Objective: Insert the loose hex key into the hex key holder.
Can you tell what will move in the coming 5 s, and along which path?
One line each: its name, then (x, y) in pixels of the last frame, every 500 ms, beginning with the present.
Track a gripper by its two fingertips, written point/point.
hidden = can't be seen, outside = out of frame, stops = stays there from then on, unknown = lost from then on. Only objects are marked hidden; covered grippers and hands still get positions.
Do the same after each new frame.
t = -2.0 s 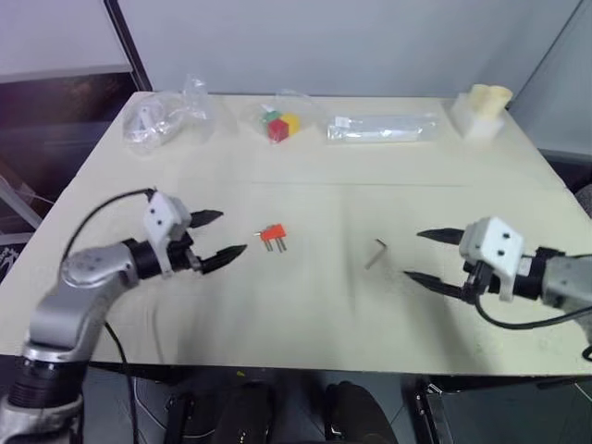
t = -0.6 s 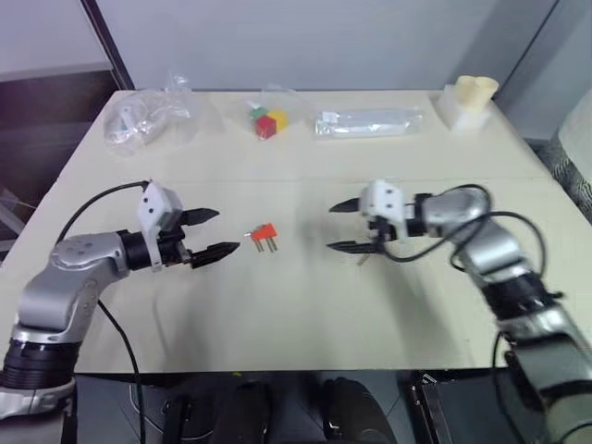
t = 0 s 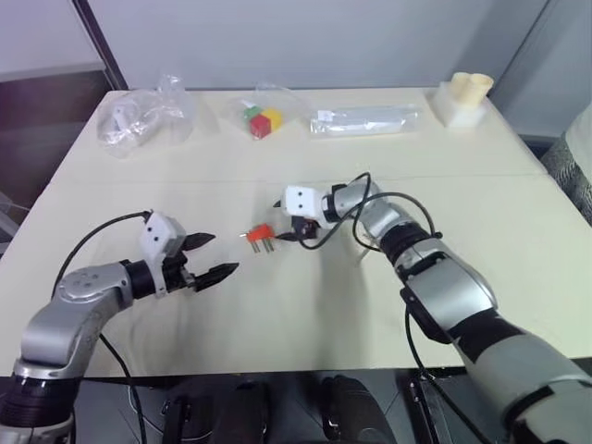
orange hex key holder: (260, 235) (255, 236) (249, 236) (245, 237) (243, 237) (242, 237) (241, 236) (244, 236) (241, 237) (253, 225) (268, 206)
left gripper: (216, 236)/(240, 264) (216, 234)/(240, 262) (215, 231)/(239, 259) (212, 229)/(237, 258) (210, 229)/(235, 258) (212, 227)/(236, 255) (212, 227)/(235, 256) (212, 224)/(236, 253) (212, 224)/(236, 253) (215, 220)/(239, 250) (219, 203)/(245, 230)
right gripper: (273, 206)/(275, 237) (267, 211)/(269, 241) (258, 216)/(257, 245) (252, 221)/(246, 249) (250, 222)/(242, 249) (250, 222)/(240, 247) (249, 226)/(240, 243) (252, 228)/(244, 243) (250, 231)/(245, 241) (258, 215)/(256, 228) (274, 196)/(274, 211)

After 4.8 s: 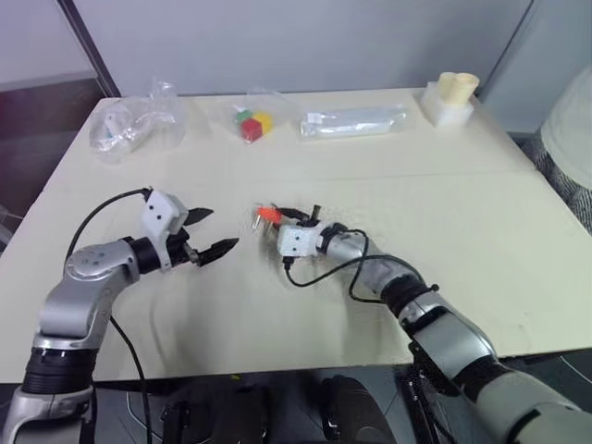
orange hex key holder: (268, 216) (267, 191) (265, 196) (263, 200) (266, 201) (267, 200) (267, 199) (266, 198) (266, 197) (267, 194) (268, 192)
left gripper: (214, 211)/(240, 239) (228, 191)/(253, 217) (247, 186)/(268, 213) (262, 181)/(280, 210) (268, 190)/(270, 197) (269, 188)/(272, 195) (270, 190)/(274, 197) (272, 192)/(275, 199) (273, 193)/(277, 200) (274, 191)/(278, 198) (274, 189)/(279, 196)
right gripper: (273, 207)/(273, 222) (277, 180)/(276, 195) (274, 187)/(272, 194) (272, 191)/(269, 193) (276, 191)/(272, 193) (277, 189)/(273, 191) (276, 188)/(273, 190) (276, 187)/(273, 189) (276, 186)/(273, 188) (278, 182)/(277, 201) (315, 165)/(301, 199)

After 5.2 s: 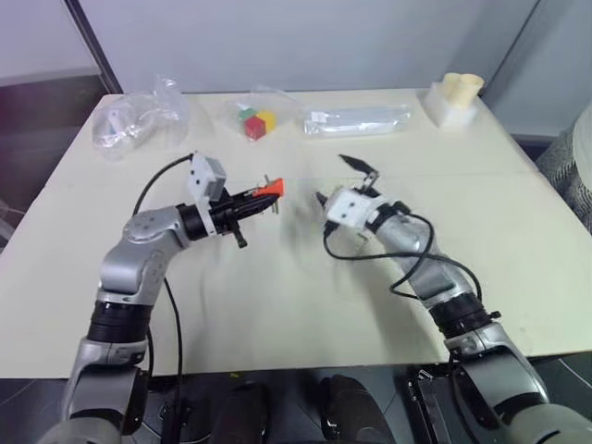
orange hex key holder: (269, 191) (276, 190) (281, 192) (280, 192) (279, 192) (278, 192) (279, 186) stops
metal hex key: (361, 247) (362, 249) (364, 250) (363, 249) (356, 235) (340, 201) (328, 151) (303, 144) (297, 146) stops
left gripper: (275, 188)/(279, 195) (282, 186)/(287, 194) (287, 189)/(292, 196) (286, 188)/(291, 196) (284, 188)/(289, 195) (283, 189)/(288, 196) (285, 183)/(289, 189) (288, 182)/(292, 189) stops
right gripper: (339, 154)/(315, 191) (364, 189)/(340, 210) (377, 231)/(356, 233) (373, 240)/(358, 246) (361, 223)/(356, 226) (345, 181)/(341, 184) (336, 123)/(331, 128) (308, 114)/(303, 119) (300, 117)/(295, 122) stops

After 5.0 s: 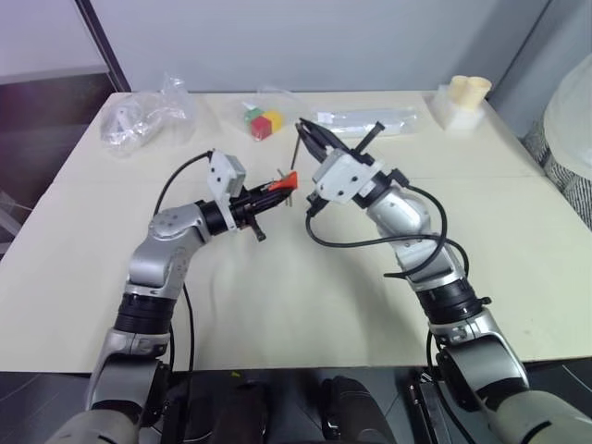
metal hex key: (297, 146) (296, 147) (296, 149) (295, 151) (293, 154) (292, 156) (292, 158) (292, 159) (291, 166) (291, 179) (291, 190)
right gripper: (300, 117)/(295, 124) (300, 119)/(295, 125) (299, 121)/(294, 126) (298, 123)/(293, 128) (294, 125)/(290, 132) (292, 127)/(289, 134) (291, 129)/(288, 136) (289, 131)/(287, 138) (285, 133)/(281, 144) (280, 136)/(273, 157) (277, 138)/(266, 168)

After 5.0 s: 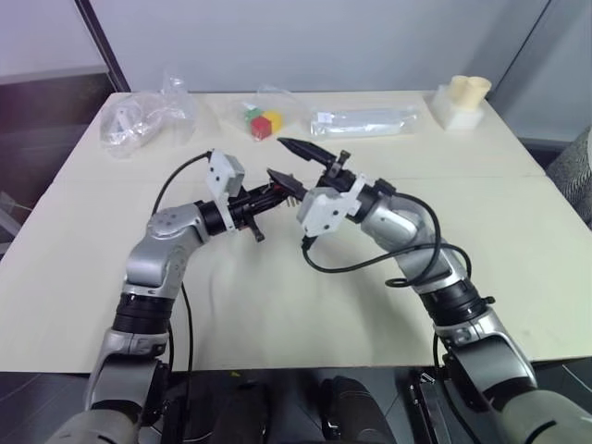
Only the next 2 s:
orange hex key holder: (284, 189) (274, 207) (251, 240) (240, 252) (237, 254)
metal hex key: (291, 190) (282, 209) (258, 240) (245, 248) (242, 250)
left gripper: (289, 184)/(293, 191) (278, 203)/(283, 209) (261, 237)/(265, 242) (240, 252)/(245, 254) (208, 260)/(214, 262)
right gripper: (277, 138)/(266, 168) (309, 141)/(293, 169) (331, 153)/(313, 179) (332, 157)/(314, 183) (331, 159)/(314, 185)

